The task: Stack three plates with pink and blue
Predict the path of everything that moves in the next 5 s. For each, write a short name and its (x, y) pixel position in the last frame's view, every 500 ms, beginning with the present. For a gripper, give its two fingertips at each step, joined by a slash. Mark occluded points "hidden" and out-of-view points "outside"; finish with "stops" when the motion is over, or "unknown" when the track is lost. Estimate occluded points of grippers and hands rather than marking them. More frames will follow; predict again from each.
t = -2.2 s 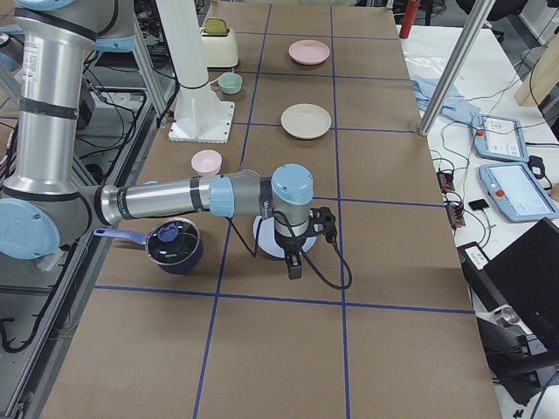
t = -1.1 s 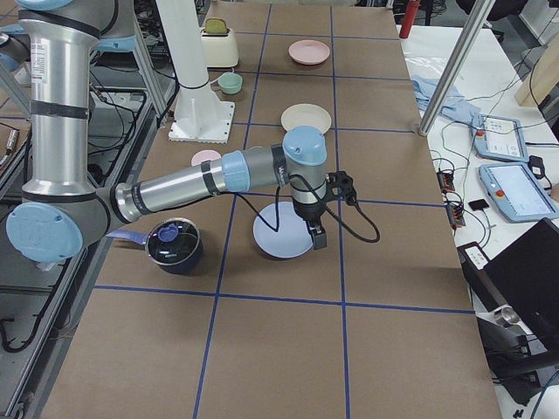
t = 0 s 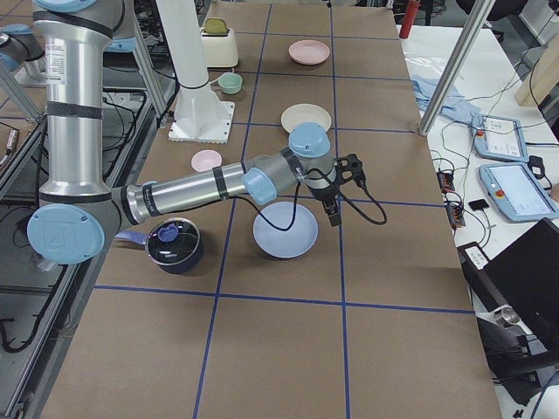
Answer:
pink plate: (309, 52) (309, 52) (309, 52) (309, 53) (307, 54) (312, 47) (309, 66) (308, 90) (307, 114) (306, 117) (306, 119)
robot's left gripper: (324, 12)/(318, 18) (310, 36)/(306, 42) (304, 49)/(301, 54) (302, 54)/(301, 56) (301, 52)/(301, 53) (308, 46)/(308, 46) (307, 62)/(307, 62) (303, 98)/(303, 99) (301, 107)/(301, 107) (300, 109)/(300, 109) (301, 103)/(302, 108)

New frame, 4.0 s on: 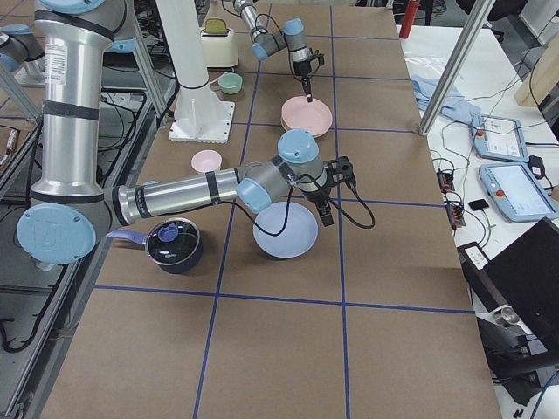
light blue plate: (286, 230) (286, 230) (286, 230) (286, 230) (286, 230) (286, 230) (290, 220) (299, 200) (308, 180) (310, 157) (309, 133)
robot's left gripper: (301, 107)/(301, 107) (300, 109)/(300, 109) (301, 103)/(302, 107) (305, 81)/(302, 86) (313, 60)/(307, 65) stops
robot's right gripper: (322, 197)/(330, 222) (322, 197)/(330, 222) (322, 196)/(329, 222) (312, 200)/(318, 225) (295, 217)/(297, 239) (284, 246)/(286, 264) (283, 254)/(284, 262) (285, 251)/(285, 253) (301, 212)/(301, 214) (322, 159)/(322, 160) (315, 131)/(315, 132)

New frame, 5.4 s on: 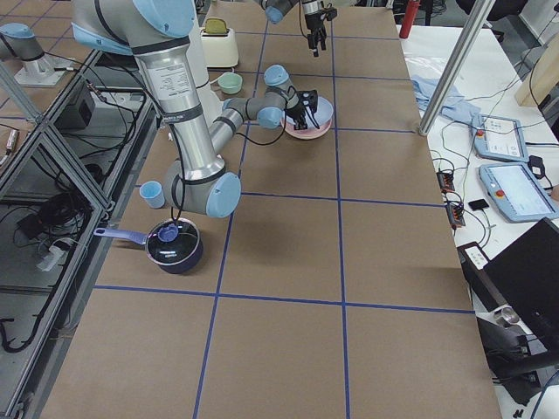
robot's left gripper: (313, 59)/(307, 64) (313, 58)/(307, 64) (313, 57)/(306, 63) (315, 42)/(307, 49) (317, 16)/(308, 23) (308, 2)/(303, 10) outside/(299, 5) outside/(294, 7) stops
robot's right gripper: (306, 128)/(306, 129) (305, 121)/(304, 130) (319, 115)/(318, 131) (338, 137)/(343, 154) (334, 189)/(343, 212) (299, 243)/(304, 272) (286, 262)/(288, 292) stops

